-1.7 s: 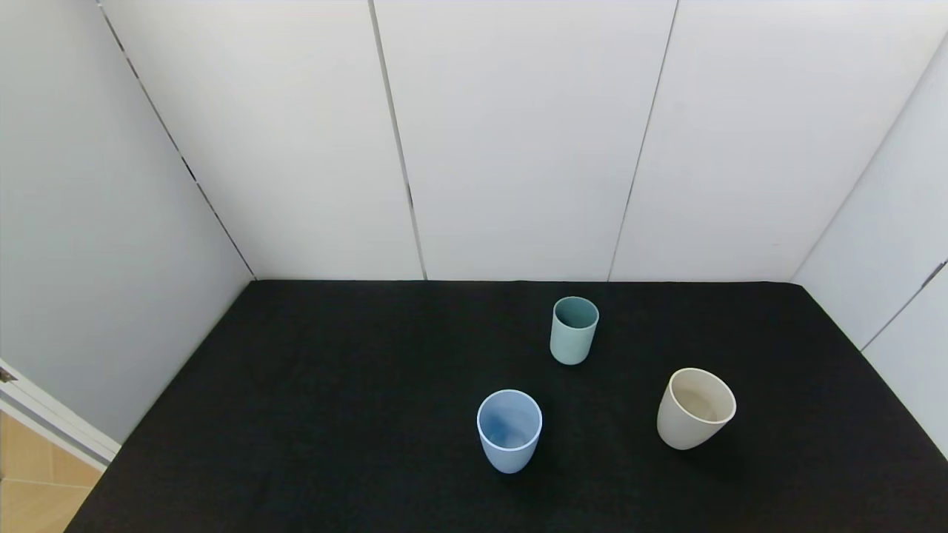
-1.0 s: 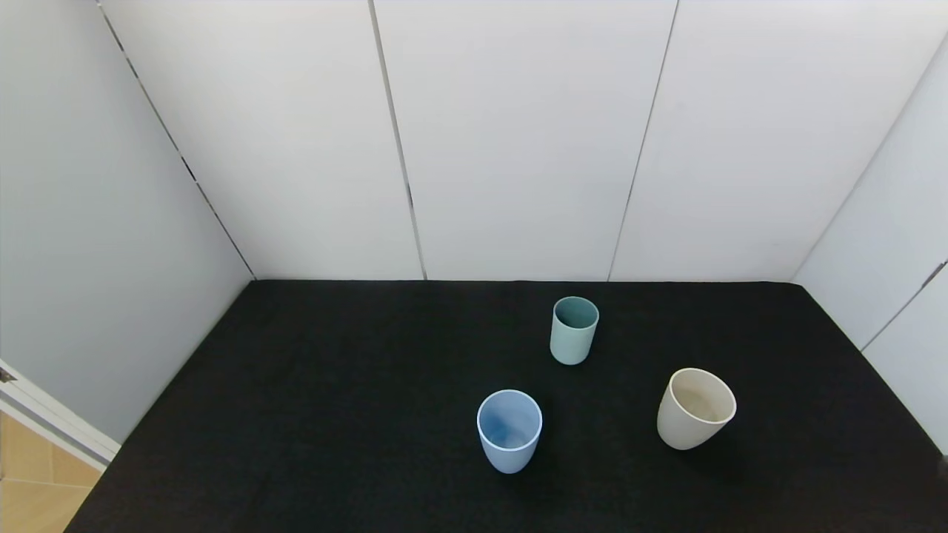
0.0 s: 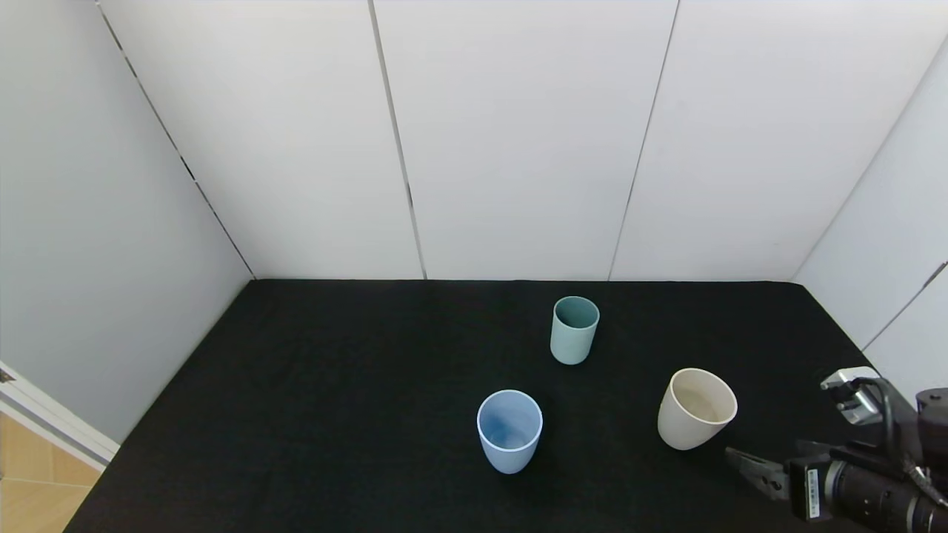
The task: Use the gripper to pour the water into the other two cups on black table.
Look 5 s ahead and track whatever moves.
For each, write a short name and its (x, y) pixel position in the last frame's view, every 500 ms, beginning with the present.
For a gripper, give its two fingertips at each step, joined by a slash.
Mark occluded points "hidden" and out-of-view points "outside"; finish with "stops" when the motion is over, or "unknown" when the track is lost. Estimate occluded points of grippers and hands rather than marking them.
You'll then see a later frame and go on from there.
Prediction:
cream cup: (695, 409) (695, 409) (696, 409) (696, 409) (696, 409) (698, 406) (702, 399) (706, 386) (709, 343) (699, 294) (671, 280)
robot's right gripper: (733, 453)/(799, 445) (691, 454)/(751, 440) (670, 436)/(728, 425) (663, 420)/(720, 411) (663, 418)/(720, 410) (662, 412)/(719, 404) (670, 409)/(712, 403) (677, 395)/(720, 387) (683, 347)/(725, 338) (676, 294)/(719, 284) (643, 288)/(683, 270)

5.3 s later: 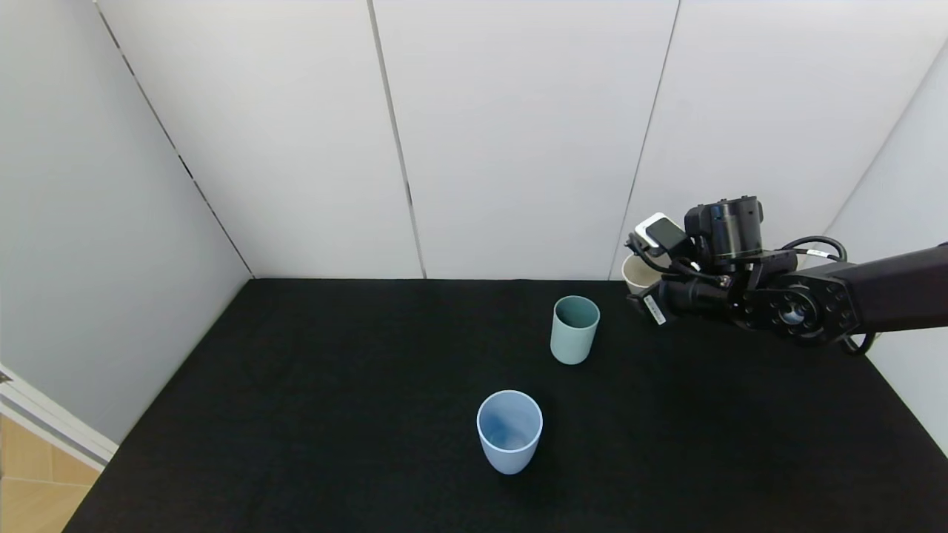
cream cup: (650, 284) (642, 279) (636, 279) (630, 280) (625, 281) (624, 276) (621, 270) (617, 265) (614, 265) stops
robot's right gripper: (634, 296)/(673, 273) (634, 294)/(669, 264) (617, 295)/(649, 262) (616, 300)/(646, 267) (623, 300)/(651, 264) (623, 294)/(649, 257) (624, 292)/(646, 253) (621, 284)/(640, 244) (622, 284)/(637, 242) (619, 280)/(632, 239) (614, 280)/(627, 238)

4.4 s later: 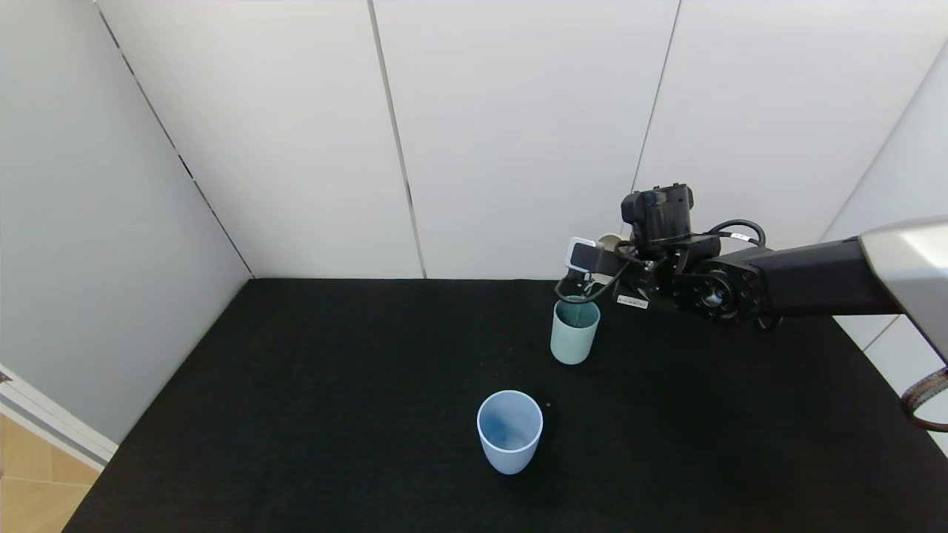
cream cup: (612, 264) (610, 262) (608, 259) (607, 256) (625, 234) (638, 219) (631, 232) (626, 246) (625, 268) (600, 308) (576, 348)
robot's right gripper: (620, 281)/(634, 239) (614, 281)/(627, 239) (613, 280)/(632, 240) (598, 269)/(632, 237) (602, 248)/(646, 223) (622, 229)/(670, 207) (608, 233)/(657, 203) (613, 274)/(654, 233) (614, 296)/(647, 247) (589, 345)/(618, 292) (573, 379)/(595, 325)

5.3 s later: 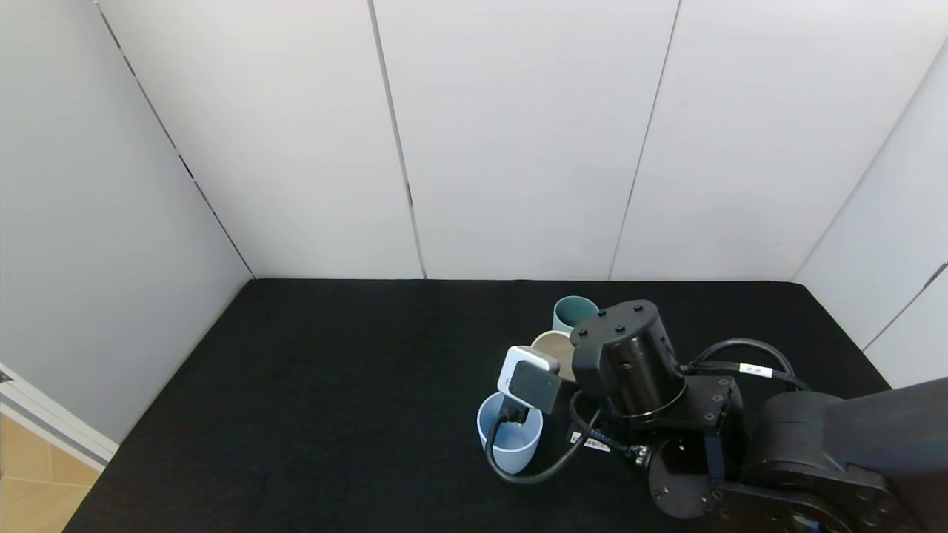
cream cup: (563, 370) (558, 377) (554, 383) (553, 378) (551, 372) (552, 369) (552, 366) (568, 345) (633, 313) (677, 309) (691, 327)
robot's right gripper: (565, 394)/(584, 340) (563, 402)/(574, 348) (562, 398)/(568, 344) (560, 388)/(561, 334) (561, 381)/(559, 328) (564, 380)/(561, 327) (563, 375)/(564, 321) (567, 363)/(586, 308) (609, 333)/(652, 284) (682, 303)/(740, 282) (712, 307)/(770, 300)

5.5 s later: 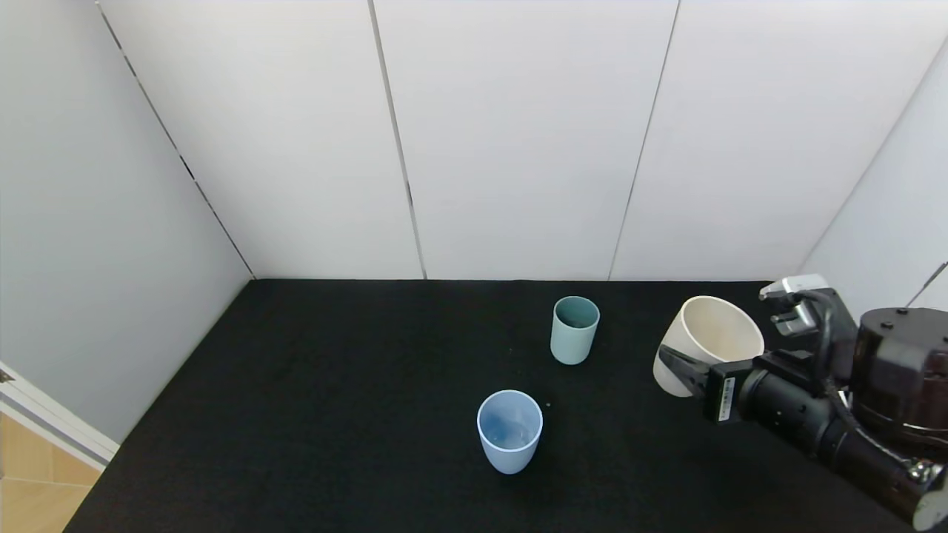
cream cup: (707, 346) (688, 375) (670, 403) (666, 408) (663, 414) stops
robot's right gripper: (664, 355)/(714, 347) (649, 392)/(696, 384) (639, 406)/(684, 398) (634, 418)/(678, 409) (633, 420)/(677, 411) (628, 423)/(680, 411) (627, 413)/(685, 401) (648, 392)/(712, 375) (734, 362)/(813, 349) (817, 363)/(909, 352) (922, 444)/outside

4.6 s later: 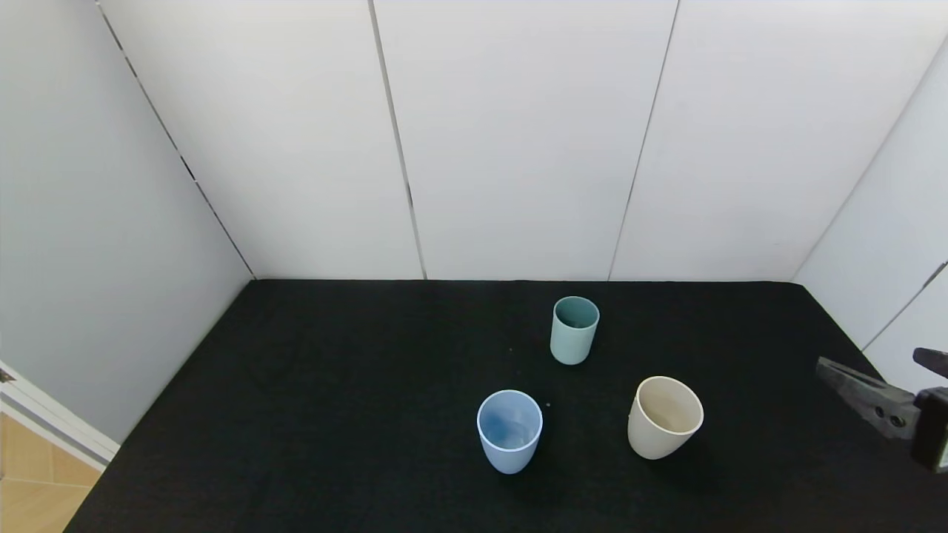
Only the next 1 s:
robot's right gripper: (833, 370)/(926, 359) outside outside

